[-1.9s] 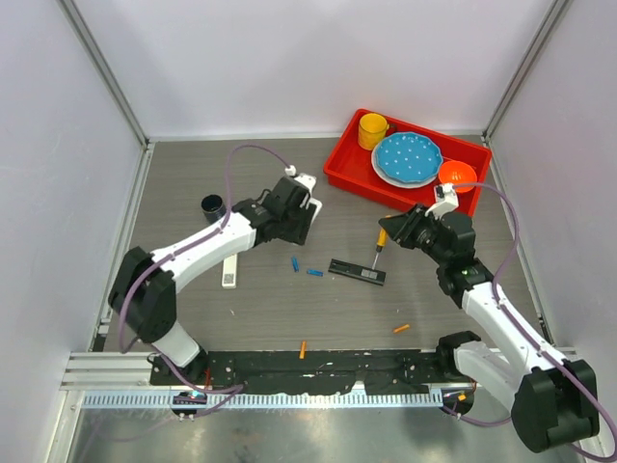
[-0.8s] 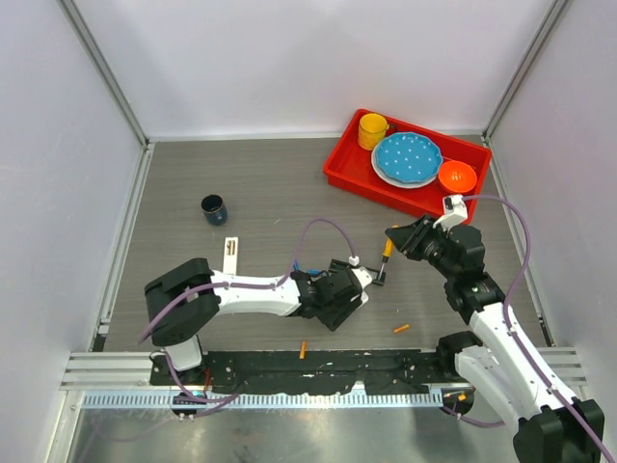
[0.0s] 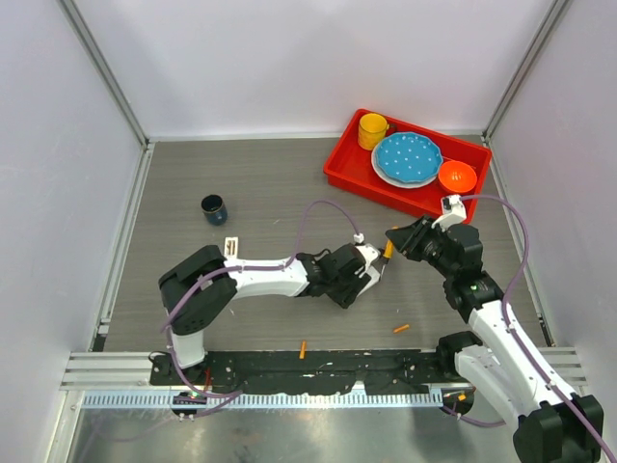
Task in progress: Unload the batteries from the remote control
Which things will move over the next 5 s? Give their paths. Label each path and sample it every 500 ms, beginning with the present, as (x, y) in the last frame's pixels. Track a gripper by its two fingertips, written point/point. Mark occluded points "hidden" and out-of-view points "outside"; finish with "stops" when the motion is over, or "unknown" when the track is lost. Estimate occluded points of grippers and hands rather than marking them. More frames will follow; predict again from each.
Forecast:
orange-handled screwdriver: (388, 254) (385, 255) (383, 254) (381, 255) (371, 262) (371, 261) (367, 255) (363, 250) (350, 251) (337, 255) (337, 255)
robot's left gripper: (340, 289)/(352, 301) (327, 293)/(345, 310) (331, 289)/(349, 306) (337, 294)/(353, 310) (337, 294)/(353, 309) (330, 295)/(348, 312) (343, 268)/(363, 283) (363, 264)/(365, 265) (349, 263)/(350, 264) (337, 271)/(338, 271) (337, 271)/(338, 272)
robot's right gripper: (389, 232)/(393, 234) (386, 233)/(391, 235) (384, 232)/(389, 233) (382, 233)/(387, 234) (371, 241)/(376, 242) (374, 241)/(379, 242) (370, 229)/(375, 230) (365, 230)/(369, 230) (351, 232)/(369, 235) (336, 235)/(349, 235) (340, 240)/(342, 240)

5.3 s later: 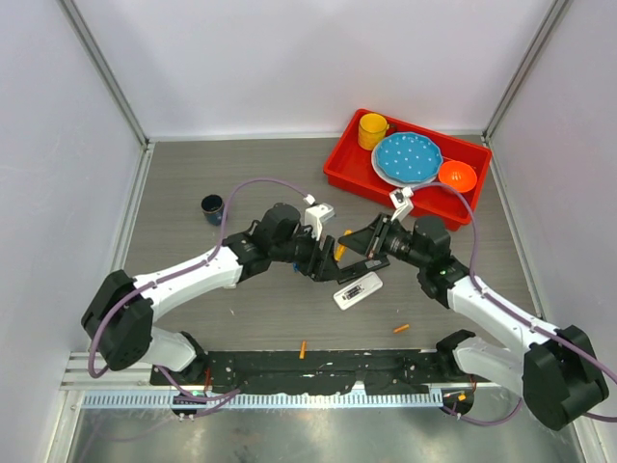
orange-handled screwdriver: (337, 255) (357, 252) (365, 255) (368, 261) (370, 267) (371, 267) (372, 269) (373, 270) (370, 269) (367, 268) (363, 268)
robot's left gripper: (331, 267)/(342, 275) (322, 276)/(341, 291) (328, 298)/(348, 317) (332, 293)/(348, 309) (337, 294)/(349, 307) stops
robot's right gripper: (341, 240)/(343, 240) (362, 236)/(365, 236) (370, 239)/(375, 238) (372, 244)/(376, 244) (373, 254)/(377, 254) (375, 252)/(379, 253) (376, 254)/(380, 254) (377, 255)/(382, 255) (376, 255)/(381, 255) (373, 252)/(378, 253) (364, 253)/(368, 253)

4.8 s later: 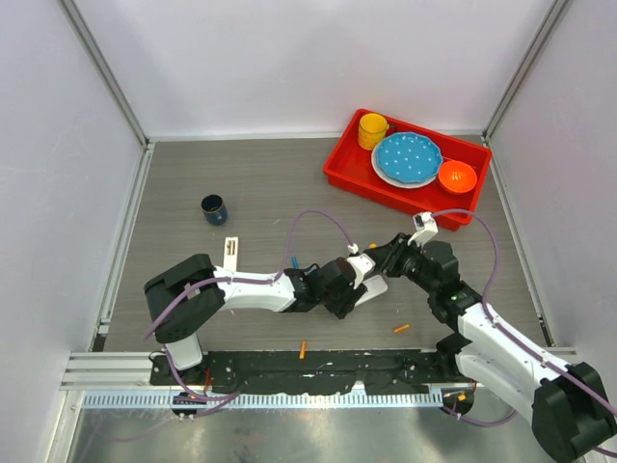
orange-handled screwdriver: (364, 267) (362, 269) (361, 269) (369, 268) (373, 274) (374, 280) (374, 282) (372, 283) (368, 281) (366, 278) (367, 270)
black battery: hidden hidden hidden hidden hidden (361, 305) (361, 305) (361, 305) (360, 305) (350, 306) (331, 309)
robot's left gripper: (341, 297)/(352, 309) (341, 296)/(353, 308) (337, 298)/(350, 311) (340, 302)/(358, 320) (355, 311)/(372, 325) (348, 303)/(351, 304) (350, 306)/(352, 306) (348, 308)/(350, 309) (350, 307)/(352, 308) (350, 306)/(351, 306) (345, 296)/(350, 298)
robot's right gripper: (365, 252)/(369, 253) (363, 255)/(366, 256) (363, 253)/(366, 254) (372, 251)/(376, 252) (376, 259)/(380, 260) (377, 265)/(381, 266) (378, 267)/(382, 268) (377, 268)/(381, 269) (373, 268)/(377, 269) (366, 264)/(370, 265) (371, 252)/(375, 253)

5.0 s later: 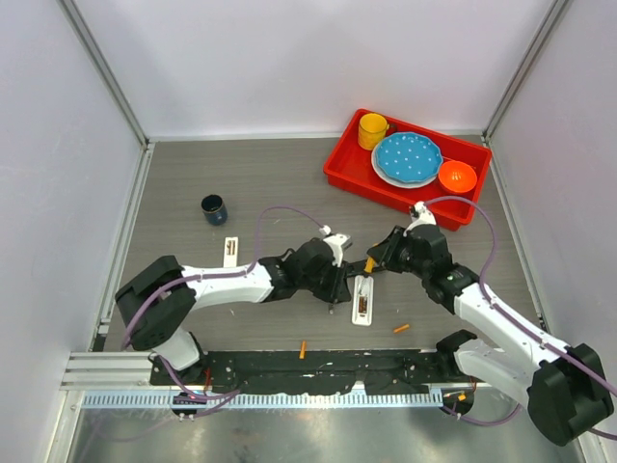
orange-handled screwdriver: (367, 270) (386, 266) (388, 265) (379, 267) (369, 268) (366, 269) (364, 272) (362, 275) (361, 277) (360, 276) (355, 276)
black battery: (331, 309) hidden hidden hidden (311, 308) stops
black battery: (364, 305) hidden hidden hidden (362, 293) (361, 294) (360, 294) (360, 294) (361, 294) (359, 294) (348, 293)
robot's left gripper: (345, 296)/(351, 298) (382, 322)/(383, 323) (361, 320)/(362, 320) (341, 298)/(342, 298) (347, 303)/(348, 303) (352, 311)/(353, 311) (352, 309)/(353, 309) (350, 304)/(350, 304) stops
robot's right gripper: (371, 252)/(375, 253) (391, 248)/(395, 250) (392, 246)/(397, 248) (384, 243)/(388, 245) (370, 251)/(375, 252) (368, 253)/(372, 254) (365, 255)/(370, 256) (365, 259)/(369, 259) (362, 260)/(366, 260) (362, 259)/(366, 260) (355, 258)/(360, 259)

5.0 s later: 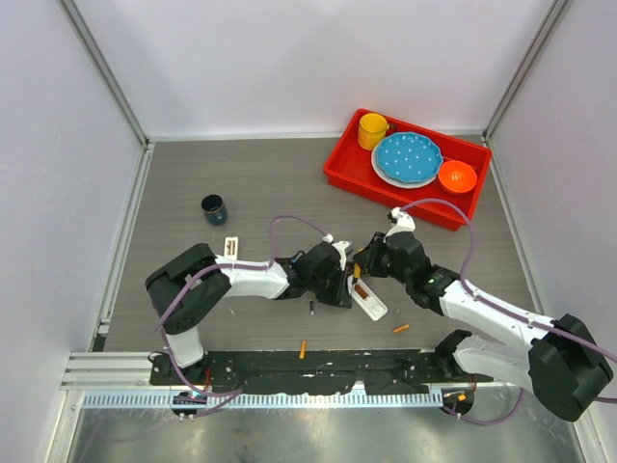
orange-handled screwdriver: (355, 276) (353, 274) (349, 271) (347, 273) (340, 280) (336, 287) (335, 290) (334, 292) (331, 292) (323, 295) (316, 298)
black battery: (311, 308) (305, 309) (299, 311) stops
black battery: (351, 292) (310, 299) stops
robot's left gripper: (349, 303)/(350, 303) (348, 301)/(348, 301) (323, 257)/(343, 266) (272, 252)/(304, 261) (267, 265)/(297, 266) (247, 261)/(267, 249) stops
robot's right gripper: (355, 258)/(360, 259) (351, 257)/(356, 257) (350, 251)/(355, 252) (347, 254)/(352, 254) (337, 261)/(342, 261) (332, 269)/(336, 269) (330, 272)/(335, 272) (328, 274)/(333, 274) (328, 275)/(332, 274) (320, 273)/(339, 272) (317, 267)/(341, 266)

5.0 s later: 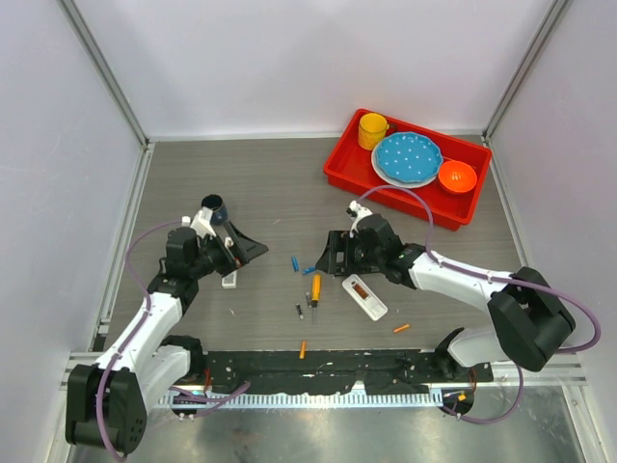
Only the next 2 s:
robot's left gripper: (248, 259)/(266, 247) (250, 254)/(267, 243) (250, 253)/(269, 242) (252, 257)/(282, 254) (231, 250)/(266, 248)
robot's right gripper: (317, 266)/(341, 265) (320, 251)/(347, 249) (326, 245)/(354, 244) (334, 243)/(363, 242) (350, 236)/(381, 237)

